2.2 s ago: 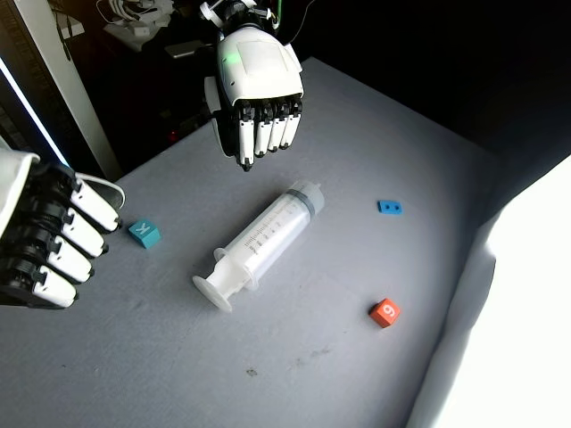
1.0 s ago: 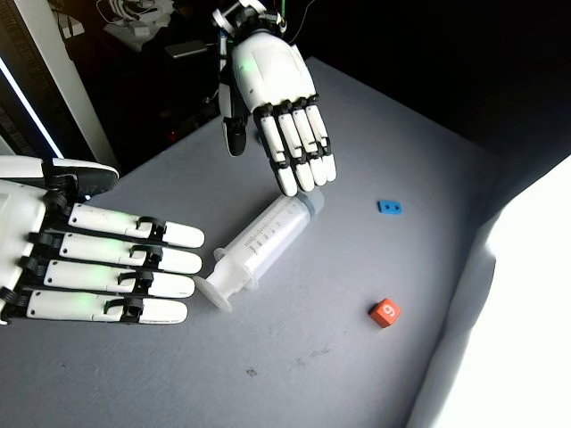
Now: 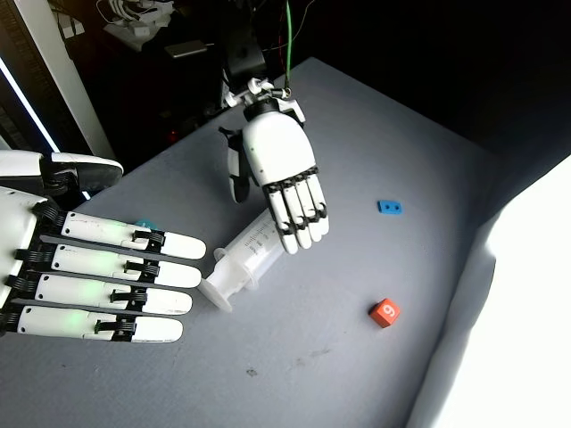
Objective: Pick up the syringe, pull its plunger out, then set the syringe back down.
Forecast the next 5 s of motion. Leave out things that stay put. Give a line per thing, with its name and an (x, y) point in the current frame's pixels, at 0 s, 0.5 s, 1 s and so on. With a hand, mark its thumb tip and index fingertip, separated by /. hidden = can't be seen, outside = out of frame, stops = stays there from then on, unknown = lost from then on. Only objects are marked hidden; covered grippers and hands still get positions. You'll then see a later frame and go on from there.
large translucent plastic syringe: (261, 243) (261, 243) (259, 242) (250, 238) (228, 226) (230, 215) (232, 204) (235, 196) (239, 194) (232, 198) (225, 201)
left robot hand: (122, 170)/(206, 250) (122, 169)/(205, 248) (122, 170)/(205, 249) (122, 173)/(206, 249) (127, 180)/(217, 239) (149, 190)/(239, 245) (170, 199)/(262, 251) (186, 208)/(268, 254) (194, 215)/(247, 251) (180, 222)/(232, 257) (165, 229)/(216, 264)
right robot hand: (240, 202)/(292, 253) (250, 218)/(296, 268) (251, 224)/(293, 264) (245, 220)/(281, 249) (233, 204)/(265, 237) (237, 189)/(272, 227) (241, 175)/(278, 217) (245, 165)/(283, 210) (249, 163)/(286, 208) (245, 162)/(283, 208) (242, 161)/(279, 208)

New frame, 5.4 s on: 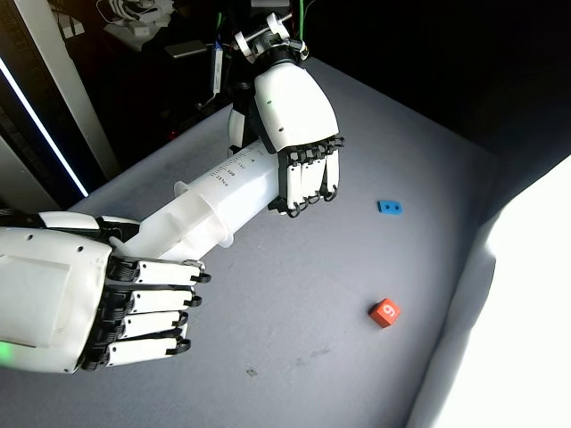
large translucent plastic syringe: (219, 203) (205, 209) (191, 216) (183, 220) (183, 220) (183, 220) (185, 221) (200, 224) (225, 226) (229, 225) (233, 224)
left robot hand: (153, 235)/(203, 269) (129, 243)/(181, 281) (107, 252)/(160, 292) (95, 257)/(148, 300) (92, 258)/(147, 303) (91, 260)/(146, 304) (94, 261)/(155, 316) (105, 261)/(184, 365) (105, 250)/(186, 363) (104, 245)/(186, 361) (104, 240)/(186, 360)
right robot hand: (239, 160)/(276, 209) (238, 160)/(273, 209) (237, 160)/(272, 209) (239, 159)/(275, 208) (242, 158)/(279, 206) (244, 158)/(280, 206) (245, 157)/(281, 205) (252, 156)/(290, 201) (262, 159)/(302, 199) (261, 164)/(298, 201) (261, 169)/(294, 203)

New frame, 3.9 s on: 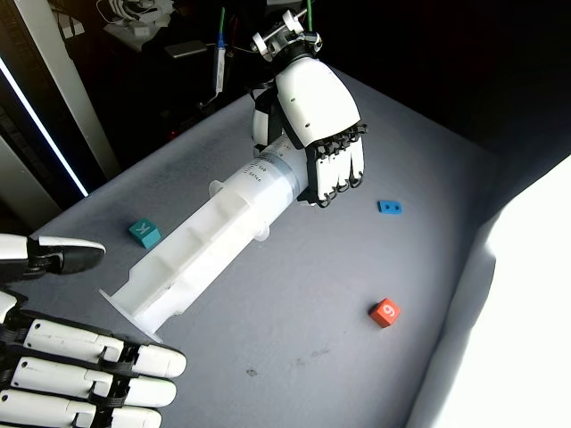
large translucent plastic syringe: (224, 226) (228, 225) (232, 224) (235, 225) (237, 227) (239, 230) (242, 233) (246, 237) stops
left robot hand: (105, 251)/(186, 363) (105, 246)/(186, 362) (104, 241)/(186, 360) (104, 238)/(187, 359) (107, 237)/(189, 357) (108, 238)/(190, 356) (108, 242)/(190, 356) (108, 245)/(190, 356) (103, 245)/(164, 346) (94, 242)/(121, 329) (89, 240)/(95, 318)
right robot hand: (262, 158)/(303, 199) (262, 163)/(299, 201) (261, 168)/(295, 203) (260, 174)/(292, 205) (258, 179)/(290, 207) (255, 185)/(293, 212) (249, 191)/(303, 220) (243, 197)/(314, 228) (236, 186)/(304, 205) (229, 165)/(280, 162) (224, 152)/(266, 136)

